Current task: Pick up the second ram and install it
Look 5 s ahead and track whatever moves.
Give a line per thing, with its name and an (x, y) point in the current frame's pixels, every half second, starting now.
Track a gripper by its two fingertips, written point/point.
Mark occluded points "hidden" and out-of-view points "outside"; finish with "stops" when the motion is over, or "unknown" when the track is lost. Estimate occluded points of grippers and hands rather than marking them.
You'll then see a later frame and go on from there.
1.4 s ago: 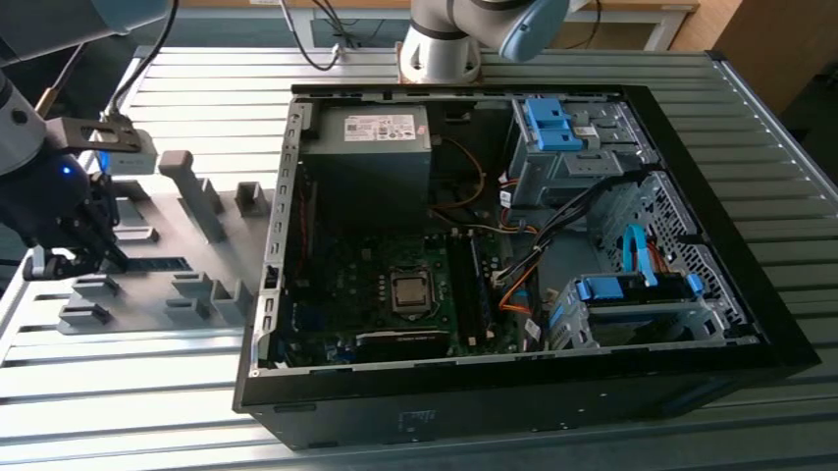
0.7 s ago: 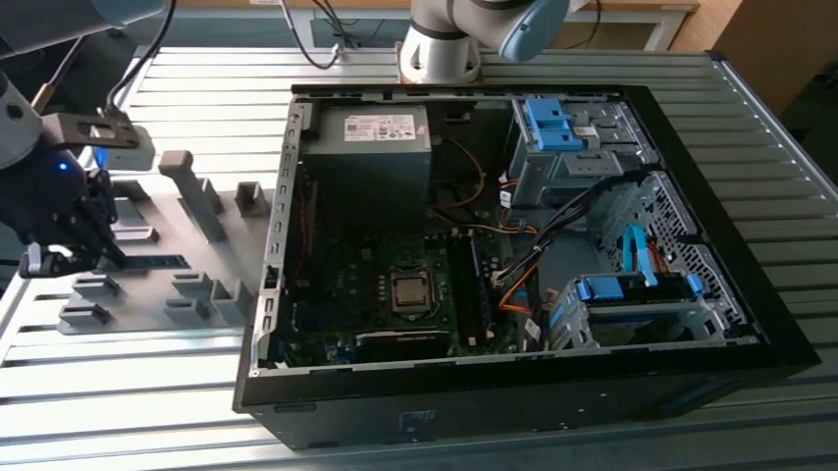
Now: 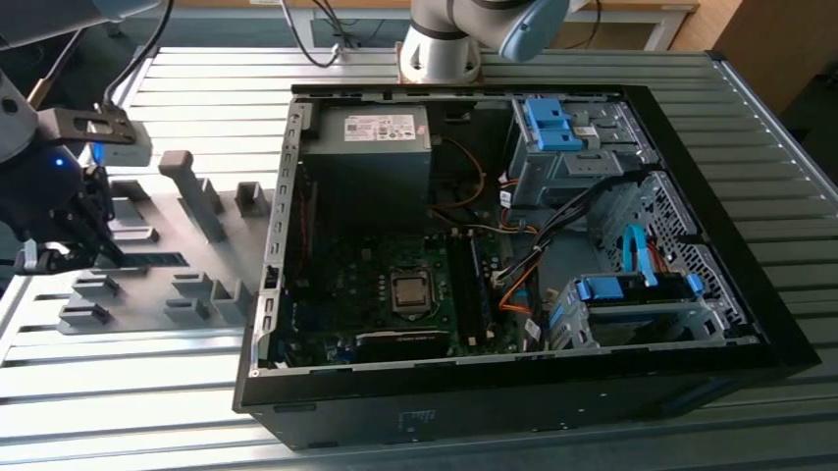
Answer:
green RAM stick: (118, 260) (116, 259) (115, 257) (114, 255) (112, 254) (111, 252) (110, 251) (109, 250) stops
gripper: (117, 261)/(115, 264) (115, 260)/(114, 263) (114, 258)/(112, 261) (112, 256)/(111, 260) (111, 255)/(109, 258) (109, 253)/(108, 257) (108, 252)/(107, 256) (106, 251)/(105, 254) stops

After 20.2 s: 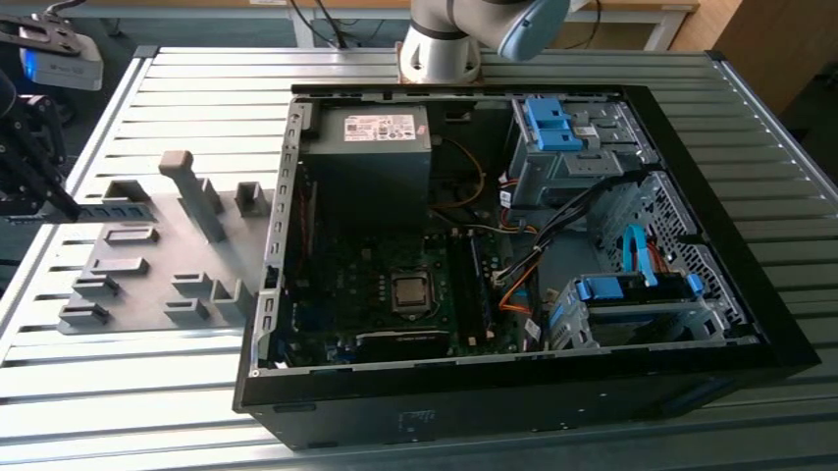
green RAM stick: (72, 213) (70, 211) (69, 209) (67, 207) (65, 205) (63, 203) (61, 201) stops
gripper: (73, 216)/(71, 220) (71, 214)/(70, 218) (69, 212)/(68, 216) (67, 210)/(65, 214) (65, 207)/(63, 211) (62, 205)/(60, 208) stops

